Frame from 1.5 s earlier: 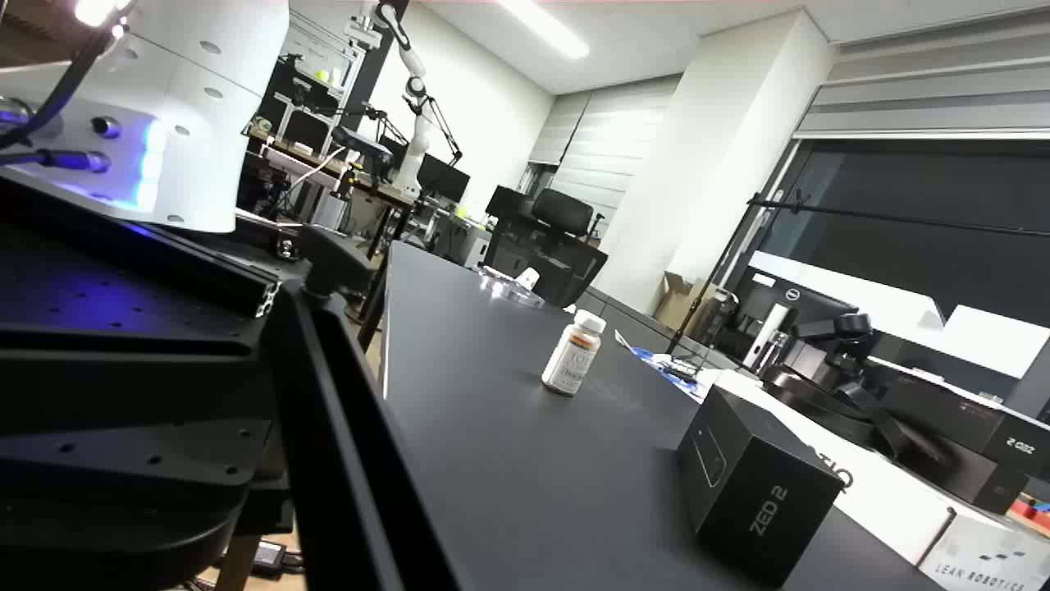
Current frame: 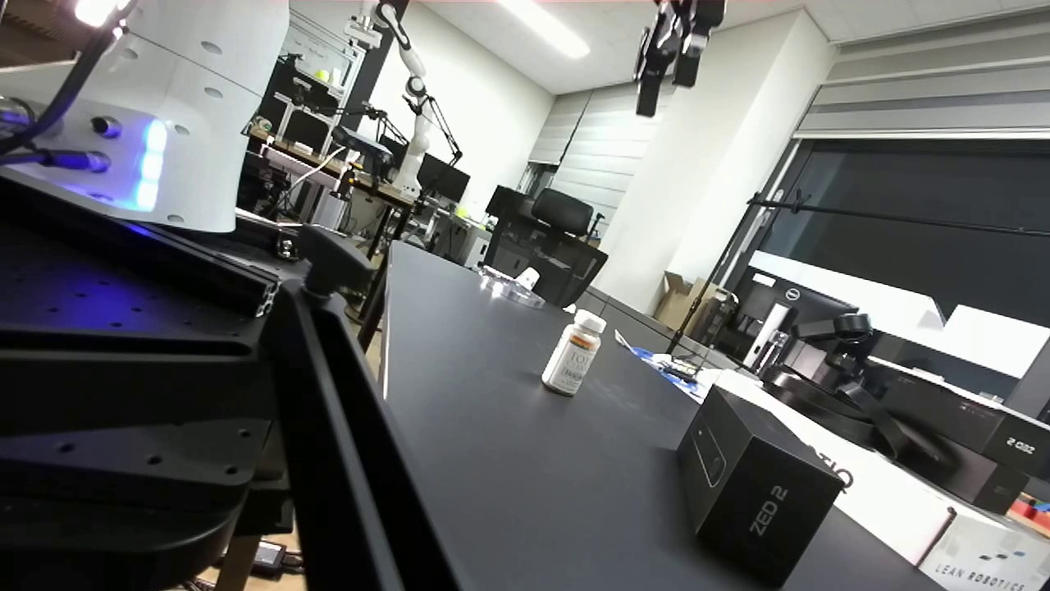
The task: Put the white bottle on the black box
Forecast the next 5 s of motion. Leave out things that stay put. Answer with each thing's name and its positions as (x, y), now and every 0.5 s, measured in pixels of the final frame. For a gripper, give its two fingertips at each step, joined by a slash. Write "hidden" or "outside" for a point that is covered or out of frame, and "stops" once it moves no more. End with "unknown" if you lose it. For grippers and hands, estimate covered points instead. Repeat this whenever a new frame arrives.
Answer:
white bottle: (573, 353) (573, 353) (573, 353) (569, 350) (563, 346) (561, 346) (574, 341) (646, 319) (747, 353) (793, 381) (794, 381)
black robot gripper: (684, 85)/(645, 115) (642, 178)/(615, 192) (599, 271)/(585, 268) (580, 315)/(570, 306) (576, 327)/(566, 318) (566, 336)/(563, 330) (579, 330)/(575, 323) (657, 306)/(645, 302) (764, 338)/(743, 327) (819, 367)/(784, 349) (848, 376)/(771, 338)

